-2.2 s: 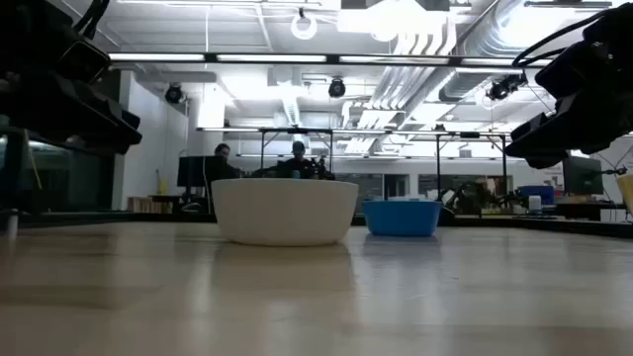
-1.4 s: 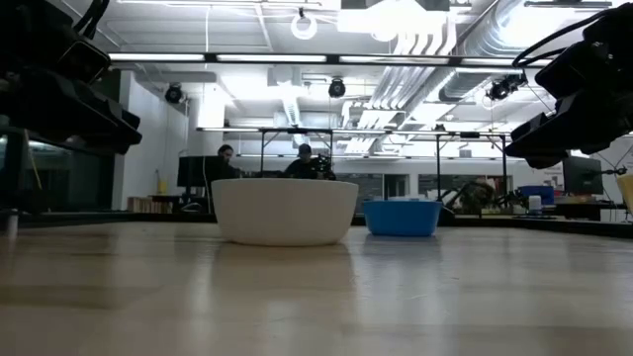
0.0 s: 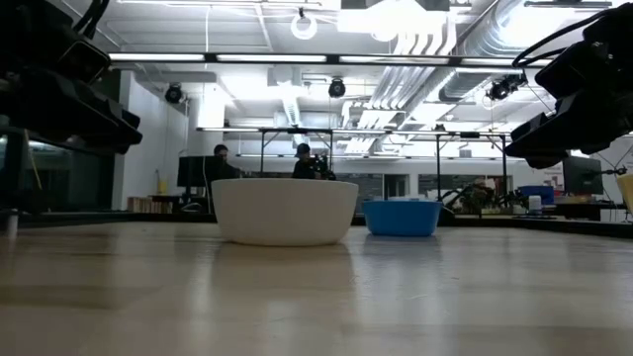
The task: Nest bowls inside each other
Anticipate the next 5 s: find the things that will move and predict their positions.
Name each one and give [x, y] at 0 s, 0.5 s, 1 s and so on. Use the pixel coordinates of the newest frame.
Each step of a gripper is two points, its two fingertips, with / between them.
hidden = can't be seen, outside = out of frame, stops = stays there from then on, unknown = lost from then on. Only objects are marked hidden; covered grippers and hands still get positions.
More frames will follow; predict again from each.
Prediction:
robot's left gripper: [132, 135]/[107, 126] [156, 121]/[141, 110] [169, 99]/[158, 87] [194, 83]/[187, 73] [246, 109]/[246, 103] [255, 126]/[254, 121] [252, 152]/[249, 147] [254, 154]/[250, 150] [266, 174]/[263, 172] [254, 177]/[253, 175] [249, 184]/[245, 182]

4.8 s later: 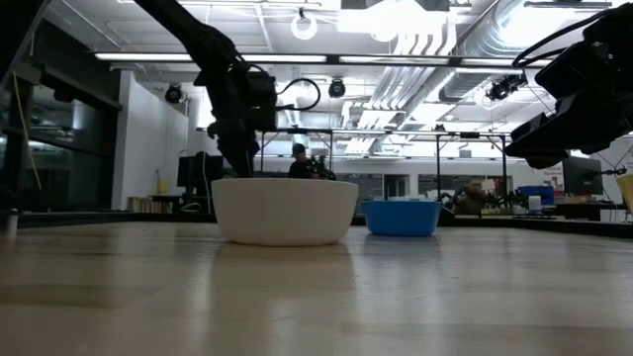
translucent purple bowl: hidden hidden hidden hidden hidden hidden hidden hidden hidden [278, 181] [279, 167]
robot's left gripper: [250, 178]/[246, 176] [249, 195]/[245, 194] [270, 192]/[265, 191] [275, 192]/[270, 191] [273, 202]/[269, 201] [269, 212]/[265, 211] [272, 211]/[269, 211] [271, 210]/[271, 210] [268, 209]/[268, 209] [271, 185]/[271, 185] [280, 153]/[280, 153]

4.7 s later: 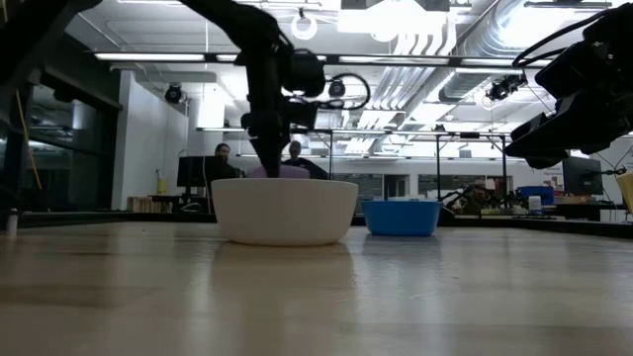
translucent purple bowl: [278, 181] [279, 158] [280, 135] [284, 139] [293, 169] [291, 191] hidden hidden hidden hidden hidden
robot's left gripper: [274, 173]/[274, 173] [282, 141]/[282, 141] [277, 123]/[277, 123] [282, 135]/[282, 135] [293, 161]/[293, 161] [283, 194]/[283, 194] [280, 197]/[279, 197] [281, 196]/[279, 198] [287, 163]/[286, 165] [279, 156]/[278, 157] [245, 121]/[242, 121]

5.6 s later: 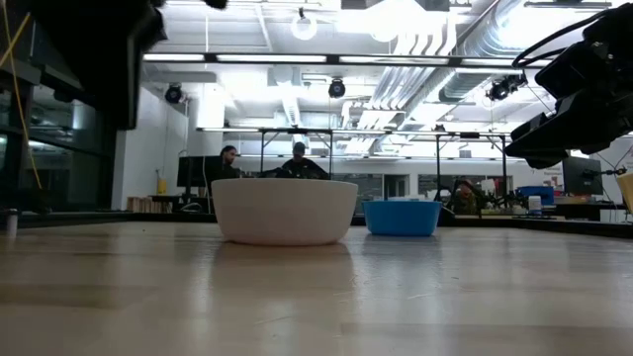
robot's left gripper: [132, 115]/[127, 115] [20, 42]/[8, 34] outside outside outside outside outside outside outside outside outside

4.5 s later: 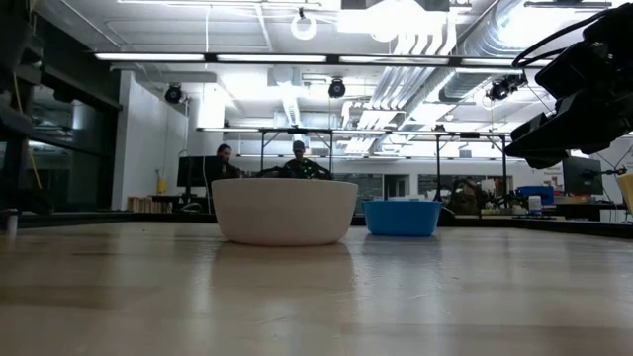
translucent pink bowl: hidden hidden hidden hidden hidden hidden [44, 75] [89, 91] [164, 117] [238, 143] [263, 144]
robot's left gripper: outside outside outside outside outside outside [63, 123]/[63, 123] [165, 123]/[165, 123] [240, 141]/[240, 141] [274, 153]/[274, 153] [284, 145]/[284, 145]

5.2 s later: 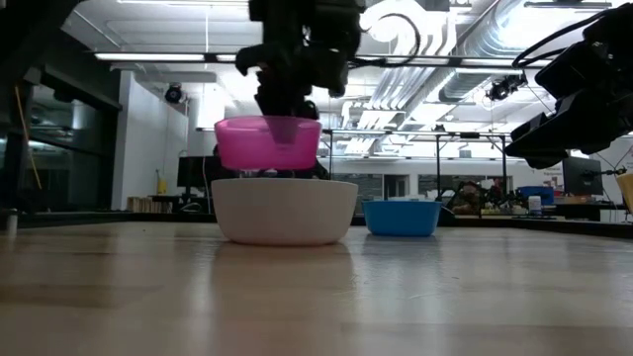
translucent pink bowl: [268, 142] [275, 157] [284, 172] [284, 189] [285, 200] [285, 200] [283, 199] [280, 199] stops
robot's left gripper: [286, 146]/[286, 146] [299, 158]/[299, 158] [302, 171]/[302, 171] [301, 189]/[301, 189] [304, 190]/[302, 189] [304, 190]/[302, 189] [294, 198]/[292, 196] [293, 198]/[292, 197] [291, 191]/[289, 189] stops

